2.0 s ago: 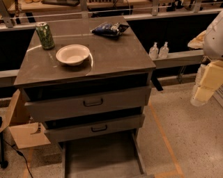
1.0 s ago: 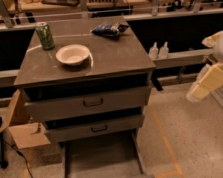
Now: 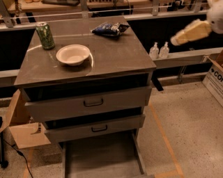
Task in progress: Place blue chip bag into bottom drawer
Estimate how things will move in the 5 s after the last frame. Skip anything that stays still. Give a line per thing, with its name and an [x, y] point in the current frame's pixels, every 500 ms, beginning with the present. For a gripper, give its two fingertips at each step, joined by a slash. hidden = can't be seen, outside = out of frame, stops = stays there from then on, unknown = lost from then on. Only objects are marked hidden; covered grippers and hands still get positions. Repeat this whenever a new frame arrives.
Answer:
robot gripper: [175, 43]/[172, 40] [157, 38]/[155, 35] [154, 31]/[152, 28] [142, 34]/[141, 32] [133, 35]/[133, 32] [124, 35]/[125, 32] [114, 33]/[115, 29] [107, 32]/[109, 28] [104, 33]/[108, 29] [101, 34]/[106, 29] [103, 32]/[107, 29]

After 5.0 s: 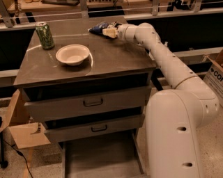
blue chip bag: [106, 29] [106, 29] [109, 32] [116, 35] [125, 37] [123, 43] [125, 48] [130, 56] [129, 68] [126, 81] [126, 93]
robot gripper: [103, 32]/[107, 29] [110, 31]/[112, 29] [117, 31]/[119, 29] [126, 34]/[128, 31] [137, 35]/[138, 32] [135, 42]/[136, 39] [137, 45]/[138, 42] [141, 52]/[142, 49] [142, 66]/[143, 63] [139, 84]/[140, 80] [136, 93]/[137, 90]

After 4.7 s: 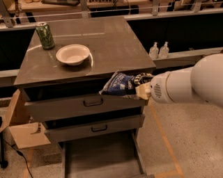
blue chip bag: [125, 85] [126, 97] [120, 115] [110, 131] [101, 147] [95, 153] [93, 155] [94, 154] [93, 156] [91, 161] [90, 165]
robot gripper: [136, 90]/[137, 87] [136, 95]/[137, 91] [130, 110]/[131, 107] [119, 127]/[120, 125] [109, 144]/[110, 141] [101, 150]/[103, 147] [99, 152]/[100, 149] [99, 152]/[101, 149] [98, 154]/[100, 151] [96, 158]/[98, 155] [95, 161]/[96, 159]

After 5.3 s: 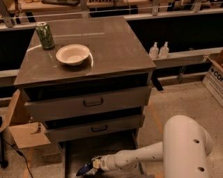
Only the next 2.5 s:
robot gripper: [93, 164]/[95, 161] [92, 163]/[94, 160] [89, 162]/[93, 159] [100, 160]/[103, 157] [113, 157]/[115, 155] [120, 156]/[122, 153]

